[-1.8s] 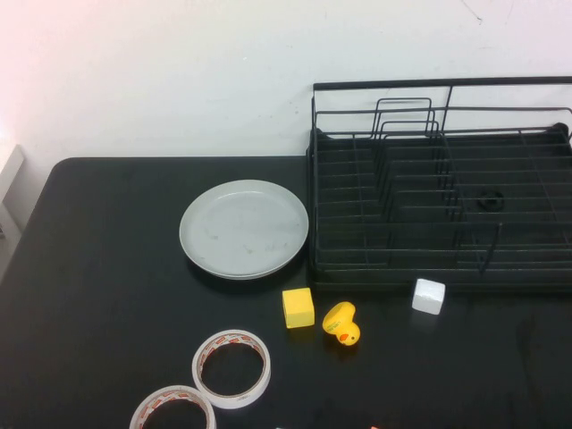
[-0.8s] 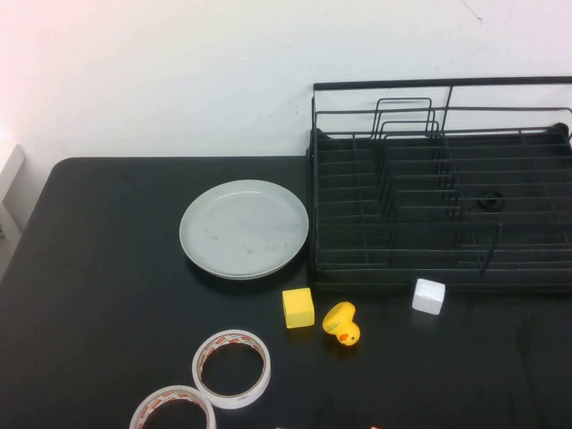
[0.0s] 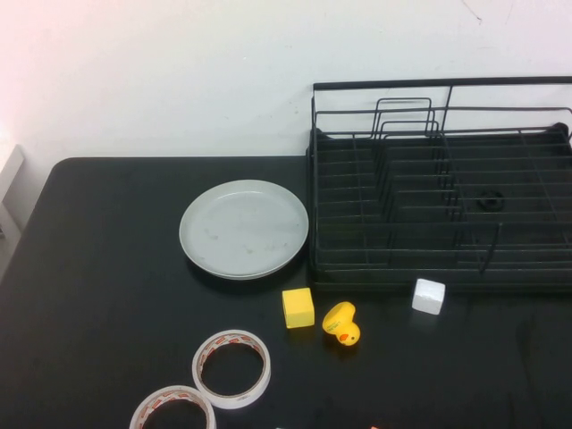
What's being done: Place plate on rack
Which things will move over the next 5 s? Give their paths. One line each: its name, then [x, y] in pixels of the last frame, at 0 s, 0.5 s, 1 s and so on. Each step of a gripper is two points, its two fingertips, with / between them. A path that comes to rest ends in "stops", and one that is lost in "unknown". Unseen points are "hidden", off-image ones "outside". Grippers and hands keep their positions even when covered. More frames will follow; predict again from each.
light gray round plate: [244, 230] [244, 230] [244, 230] [244, 230] [246, 230] [247, 231] [237, 207] [226, 184] [216, 160] [296, 195] [376, 230]
robot's left gripper: outside [50, 240]/[50, 240] [113, 225]/[158, 225] [151, 243]/[190, 241] [179, 250]/[212, 248] [187, 250]/[192, 249] [189, 243]/[189, 243] [183, 233]/[183, 232] [153, 158]/[154, 158] [162, 109]/[163, 109] [279, 179]/[280, 180]

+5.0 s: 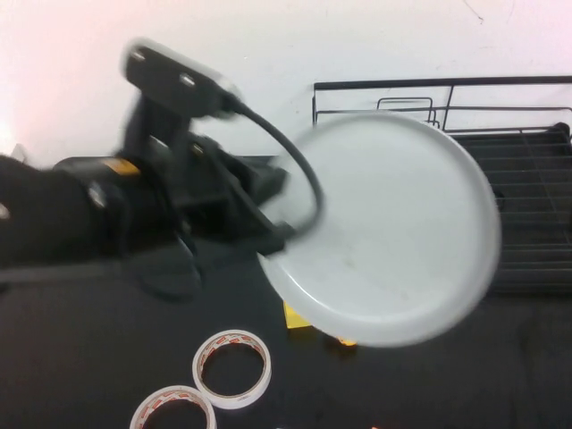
light gray round plate: [376, 230] [468, 251] [460, 232] [484, 167] [458, 107] [435, 70] [429, 70] [426, 77] [424, 84] [421, 102] [422, 138]
robot's left gripper: [279, 179]/[280, 180] [368, 182]/[369, 183] [361, 160]/[362, 161] [336, 138]/[385, 171] [220, 156]/[230, 158] [194, 276]/[195, 276] [233, 309]/[234, 309] stops
robot's right gripper: outside [519, 201]/[542, 158] [531, 216]/[536, 205] [553, 149]/[561, 140] [510, 68]/[514, 56] [472, 31]/[473, 20] [455, 65]/[457, 56] [458, 61]/[460, 52] [456, 59]/[459, 51] [452, 79]/[454, 71] [450, 79]/[461, 57]

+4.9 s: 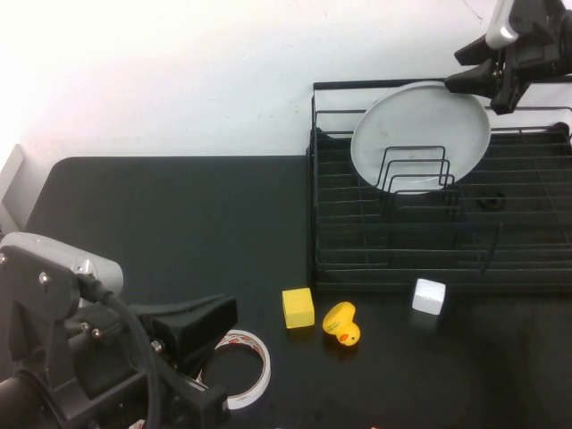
robot's left gripper: [234, 310]/[235, 310] [234, 310]/[235, 310] [234, 310]/[235, 310] [234, 310]/[235, 310] [234, 310]/[235, 310] [234, 311]/[234, 311] [235, 311]/[235, 311] [235, 311]/[235, 311] [235, 311]/[235, 311] [195, 377]/[195, 377] [63, 366]/[63, 366]
robot's right gripper: [449, 86]/[458, 62] outside outside outside outside outside outside outside stops

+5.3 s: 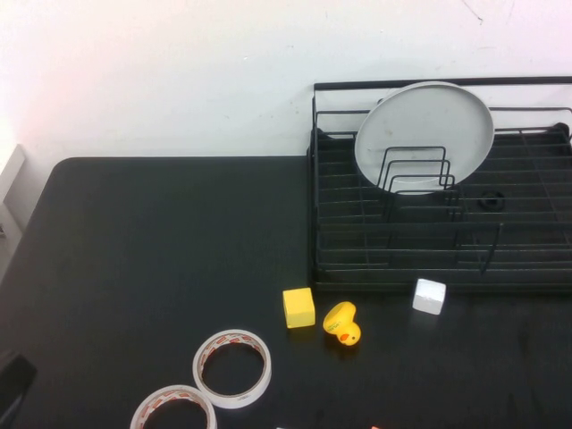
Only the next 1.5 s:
robot's left gripper: [26, 364]/[26, 364] outside outside outside

